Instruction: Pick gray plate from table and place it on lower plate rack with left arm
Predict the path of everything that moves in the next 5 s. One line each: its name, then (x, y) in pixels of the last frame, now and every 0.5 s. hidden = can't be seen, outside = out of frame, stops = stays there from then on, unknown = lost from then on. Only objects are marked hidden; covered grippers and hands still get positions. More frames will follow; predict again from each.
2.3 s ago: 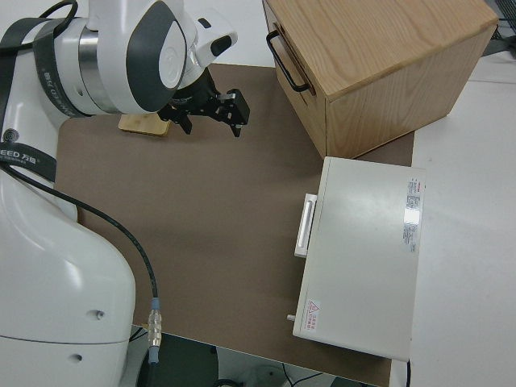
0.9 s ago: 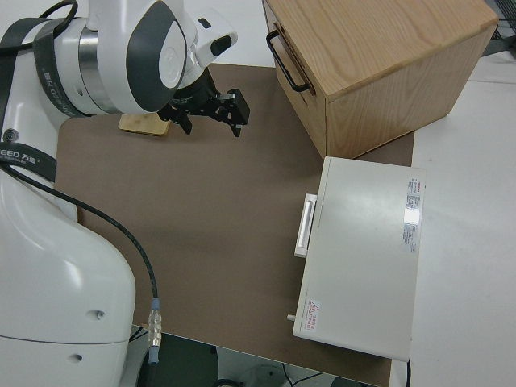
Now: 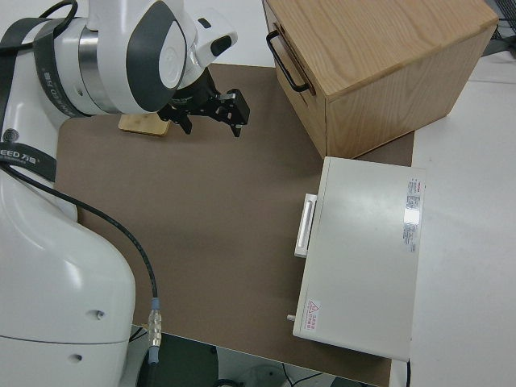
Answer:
gray plate: (48, 215) (48, 215) (48, 215) (48, 215) (48, 215) (49, 215) (51, 215) (53, 215) (56, 212) (59, 209) (45, 198)

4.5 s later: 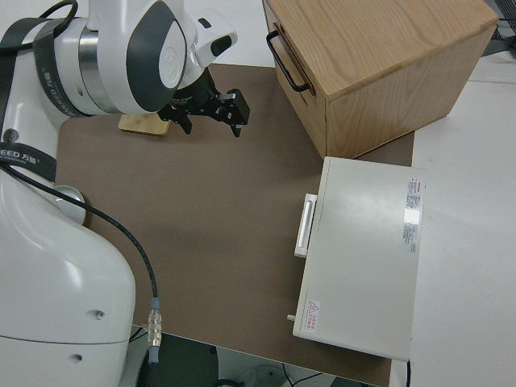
gray plate: (60, 210) (46, 199) hidden hidden hidden hidden hidden hidden hidden hidden hidden

